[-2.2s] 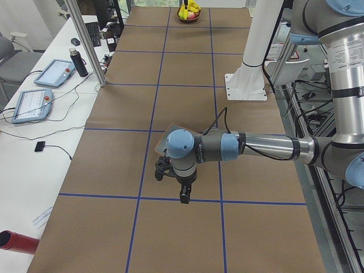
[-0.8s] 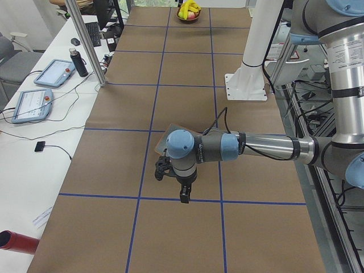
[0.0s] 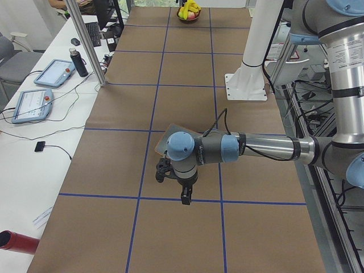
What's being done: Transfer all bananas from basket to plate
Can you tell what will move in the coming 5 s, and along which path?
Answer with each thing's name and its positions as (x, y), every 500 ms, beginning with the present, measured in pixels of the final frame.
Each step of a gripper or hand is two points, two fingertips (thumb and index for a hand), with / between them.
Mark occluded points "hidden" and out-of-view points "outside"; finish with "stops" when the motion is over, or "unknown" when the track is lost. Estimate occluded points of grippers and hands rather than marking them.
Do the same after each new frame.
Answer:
yellow banana: (185, 9) (185, 9) (184, 9) (184, 9) (183, 8) (180, 5) (171, 3) (164, 4) (161, 11) (161, 30) (161, 42)
reacher stick with green handle: hidden (53, 11) (50, 21) (45, 38) (42, 48) stops
person's hand: (64, 7)/(67, 10) (58, 13)/(57, 15) (56, 19)/(54, 22) (57, 26)/(56, 29) (58, 30)/(56, 33) stops
robot's left gripper: (188, 201)/(192, 181) (189, 202)/(192, 181) (189, 202)/(192, 181) (189, 203)/(192, 182) (190, 203)/(193, 182) (188, 202)/(191, 181) (171, 190)/(178, 170) (134, 172)/(146, 155) (131, 146)/(142, 130) (139, 116)/(146, 101) (149, 94)/(149, 78)
robot's right gripper: (183, 8)/(178, 5) (187, 7)/(181, 4) (192, 8)/(186, 6) (191, 8)/(187, 6) (189, 7)/(187, 5) (184, 1)/outside outside (168, 3)/(167, 2) (165, 10)/(164, 9) (162, 28)/(162, 28) (167, 47)/(167, 47)

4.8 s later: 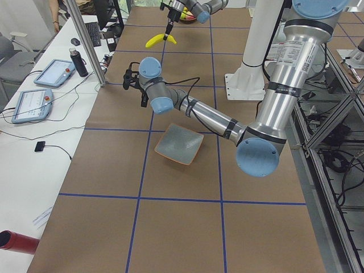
yellow banana: (160, 39) (161, 45) (162, 51) (162, 55) (163, 55) (163, 55) (163, 61) (163, 71) (164, 85) (170, 120) (173, 139)
reacher stick with green handle: (41, 47) (40, 48) (39, 49) (37, 52) (33, 57) (29, 61) (25, 62) (22, 61) (19, 60) hidden hidden
person's hand: (59, 29)/(57, 32) (57, 30)/(55, 33) (56, 30)/(54, 34) (55, 29)/(52, 33) (52, 26)/(52, 29) (50, 23)/(51, 26) (50, 16)/(52, 19) (53, 9)/(55, 11) (51, 6)/(54, 9) (31, 30)/(35, 32) (22, 42)/(25, 44)
robot's left gripper: (143, 105)/(147, 89) (154, 82)/(151, 66) (163, 70)/(158, 55) (165, 61)/(158, 46) (165, 60)/(158, 47) (165, 56)/(161, 48) (164, 56)/(161, 50) (163, 61)/(160, 55) (165, 87)/(163, 81) (170, 122)/(168, 116) (170, 145)/(170, 139)
robot's right gripper: (164, 39)/(164, 39) (169, 51)/(169, 52) (169, 56)/(169, 56) (169, 55)/(169, 55) (169, 53)/(169, 54) (170, 54)/(170, 55) (173, 54)/(172, 55) (176, 48)/(175, 50) (169, 43)/(170, 43) (168, 41)/(168, 37) (170, 34)/(169, 29)

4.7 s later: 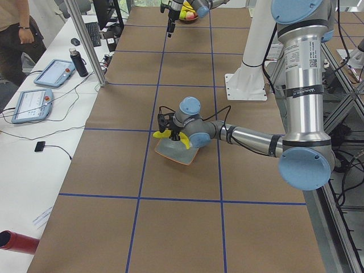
person's hand: (22, 42)/(25, 44) outside outside outside outside outside outside (16, 254)/(18, 259) outside outside outside
robot's left gripper: (170, 137)/(169, 130) (171, 148)/(170, 141) (171, 148)/(172, 133) (170, 137)/(173, 121) (171, 132)/(175, 116) (173, 132)/(179, 117) (173, 132)/(180, 118) stops
robot's right gripper: (169, 38)/(168, 33) (172, 30)/(170, 25) (178, 25)/(174, 20) (186, 14)/(183, 10) (190, 7)/(188, 3) (189, 7)/(188, 4) (188, 7)/(188, 3) (188, 7)/(189, 3) (185, 9)/(186, 5) (187, 13)/(188, 8) (187, 13)/(187, 10)

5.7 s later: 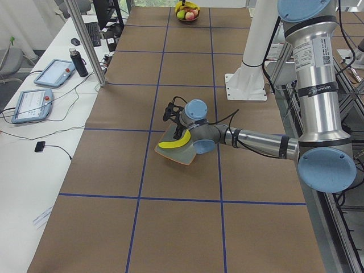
yellow banana: (185, 5) (178, 2) (173, 13) (168, 26) (163, 38) (165, 44) (168, 49) (171, 50) (172, 50) (174, 51) (175, 52)
robot's left gripper: (175, 135)/(182, 120) (173, 127)/(179, 113) (169, 101)/(176, 87) (174, 79)/(178, 63) (177, 71)/(180, 56) (185, 67)/(188, 52) (189, 63)/(192, 48) (189, 62)/(193, 48) (189, 61)/(192, 49) (189, 60)/(192, 49) (190, 58)/(191, 51)
robot's right gripper: (184, 8)/(184, 5) (177, 3)/(178, 1) (167, 9)/(168, 8) (158, 21)/(160, 21) (160, 42)/(162, 42) (165, 49)/(167, 49) (168, 50)/(169, 51) (172, 51)/(172, 52) (173, 50)/(173, 52) (175, 50)/(175, 52) (176, 51)/(176, 53)

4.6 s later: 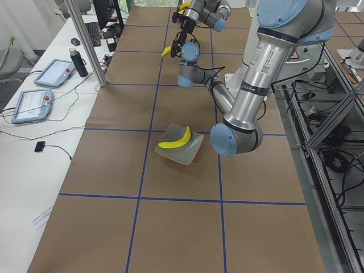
yellow banana: (175, 51) (175, 52) (174, 61) (170, 85) (169, 114) (177, 144) (181, 146) stops
robot's left gripper: (189, 60)/(192, 49) (189, 58)/(191, 51) (188, 61)/(189, 54) (183, 87)/(183, 80) (183, 120)/(182, 113) (190, 142)/(188, 135) (191, 145)/(189, 138) (190, 145)/(189, 129) (190, 140)/(189, 123) (189, 137)/(189, 121) (188, 137)/(188, 120)
robot's right gripper: (176, 50)/(176, 52) (176, 51)/(176, 53) (174, 47)/(174, 50) (168, 40)/(168, 40) (167, 37)/(167, 35) (167, 33)/(166, 30) (169, 25)/(167, 22) (170, 21)/(167, 18) (172, 18)/(169, 14) (178, 8)/(174, 4) (187, 7)/(184, 1)

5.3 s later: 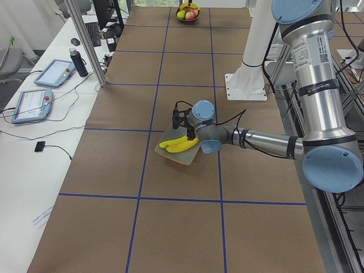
yellow banana: (189, 6) (189, 6) (189, 6) (189, 6) (188, 6) (188, 6) (187, 6) (187, 6) (186, 5) (184, 4) (182, 3)

